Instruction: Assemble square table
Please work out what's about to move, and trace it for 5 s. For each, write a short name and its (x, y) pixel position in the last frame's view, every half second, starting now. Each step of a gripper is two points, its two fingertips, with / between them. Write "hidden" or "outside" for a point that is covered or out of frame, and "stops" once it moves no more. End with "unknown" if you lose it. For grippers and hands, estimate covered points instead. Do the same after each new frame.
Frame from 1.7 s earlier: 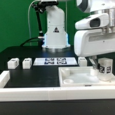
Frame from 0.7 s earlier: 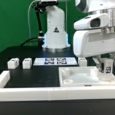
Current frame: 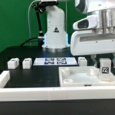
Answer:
gripper: (100, 68)/(110, 67) (101, 67)/(110, 68) (102, 67)/(110, 68) (96, 67)/outside (95, 68)/outside (95, 67)/outside (98, 67)/(112, 65) (100, 67)/(109, 65) (99, 66)/(109, 66) (100, 66)/(109, 66) (101, 65)/(108, 67)

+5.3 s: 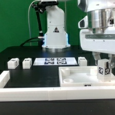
gripper: (102, 65)/(108, 67) (95, 65)/(114, 67) (94, 67)/outside (95, 67)/outside (96, 67)/(113, 65) (101, 67)/(108, 65) (100, 66)/(109, 65) (100, 66)/(110, 66) (100, 65)/(109, 66) (101, 65)/(109, 66) (97, 64)/(114, 67)

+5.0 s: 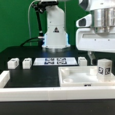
white table leg with tags: (104, 71) (104, 71) (104, 71) (104, 71) (104, 71) (103, 71) (102, 71) (99, 71) (96, 71) stops
white square tabletop: (86, 77) (86, 77) (86, 77) (86, 77) (85, 76) (85, 76) (84, 76) (82, 76) (79, 76) stops
gripper: (97, 64)/(114, 67) (94, 65)/outside (95, 66)/outside (95, 66)/(113, 64) (100, 66)/(108, 65) (100, 66)/(108, 65) (100, 65)/(110, 65) (96, 65)/(105, 66) (90, 65)/(102, 67) (89, 57)/(110, 58) (88, 56)/(109, 57)

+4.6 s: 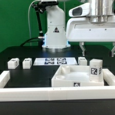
gripper: (88, 56)/(109, 56) (87, 56)/(108, 57) (84, 57)/(104, 56) (84, 57)/(103, 57) (83, 56)/(101, 56) (81, 57)/(98, 57) (80, 56)/(96, 56) (79, 57)/(94, 56) (77, 57)/(92, 56) (77, 56)/(92, 55) (75, 54)/(90, 53)

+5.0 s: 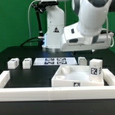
white table leg with tags: (82, 62) (82, 62) (82, 62) (82, 62) (82, 62) (82, 62) (81, 55) (78, 45) (76, 45) (76, 45) (75, 44)
gripper: (75, 54)/(90, 53) (76, 56)/(90, 55) (76, 58)/(90, 57) (75, 60)/(89, 60) (76, 61)/(87, 60) (78, 61)/(85, 61) (78, 60)/(84, 60) (74, 44)/(81, 43) (73, 46)/(80, 45) (70, 44)/(77, 43) (72, 43)/(79, 43)

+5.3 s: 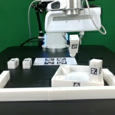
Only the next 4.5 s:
white table leg with tags: (74, 45) (72, 45) (68, 47) (65, 48) (61, 49) (59, 52) (59, 54) (59, 57) (61, 60) (62, 62)
gripper: (69, 45)/(77, 44) (66, 42)/(74, 42) (64, 45)/(72, 45) (59, 46)/(67, 46) (54, 48)/(63, 49) (54, 51)/(63, 52) (54, 52)/(63, 53) (53, 57)/(62, 57) (57, 59)/(66, 60) (57, 59)/(66, 60)

